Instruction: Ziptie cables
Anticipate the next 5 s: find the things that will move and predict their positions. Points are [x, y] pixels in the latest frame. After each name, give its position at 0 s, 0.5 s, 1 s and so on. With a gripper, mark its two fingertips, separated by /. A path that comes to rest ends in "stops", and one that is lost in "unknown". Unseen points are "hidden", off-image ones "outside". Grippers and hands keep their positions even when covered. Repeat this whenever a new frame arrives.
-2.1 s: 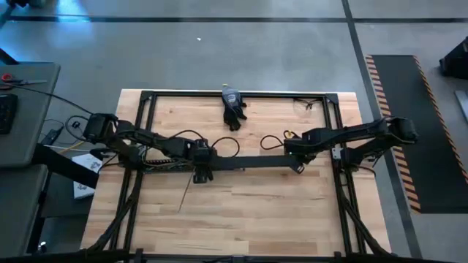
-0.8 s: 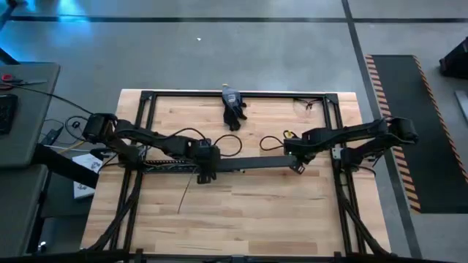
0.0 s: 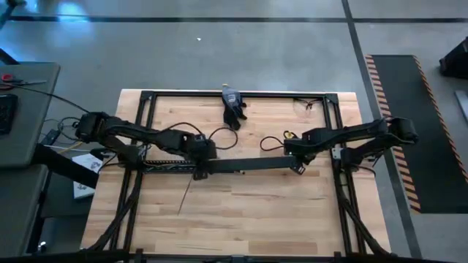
left gripper: [205, 174]/[205, 159] [201, 176]/[203, 161] [203, 177]/[203, 161] [204, 177]/[204, 161] [207, 177]/[206, 160] [213, 175]/[210, 158] [213, 177]/[210, 157] [212, 179]/[209, 158] [213, 180]/[209, 158] [211, 180]/[208, 158] [207, 181]/[206, 158]

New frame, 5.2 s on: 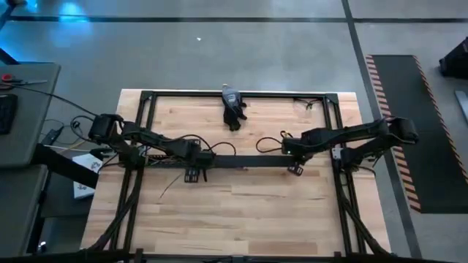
long black cable duct: [222, 161] [224, 160] [225, 159] [229, 162] [232, 163] [232, 164] [233, 164] [229, 163] [228, 162] [231, 164] [233, 165]
thin black zip tie: [180, 177] [182, 176] [183, 174] [183, 176] [188, 178] [189, 179] [189, 178] [185, 174] [183, 173] [185, 175] [187, 177]
bundle of cables: [197, 162] [199, 161] [201, 161] [205, 165] [210, 167] [210, 167] [211, 167] [207, 165] [206, 164] [210, 166] [213, 168]

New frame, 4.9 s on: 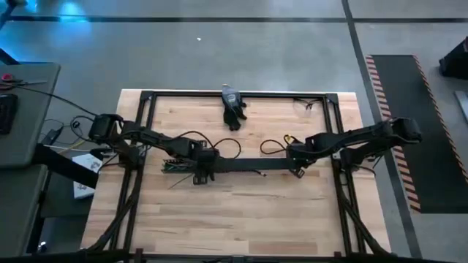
left gripper: [213, 180]/[210, 159] [209, 180]/[207, 160] [205, 180]/[204, 160] [207, 180]/[205, 161] [209, 180]/[207, 161] [209, 180]/[207, 161] [210, 180]/[208, 161] [214, 180]/[211, 160] [203, 179]/[201, 162] [193, 179]/[192, 164] [192, 179]/[191, 164]

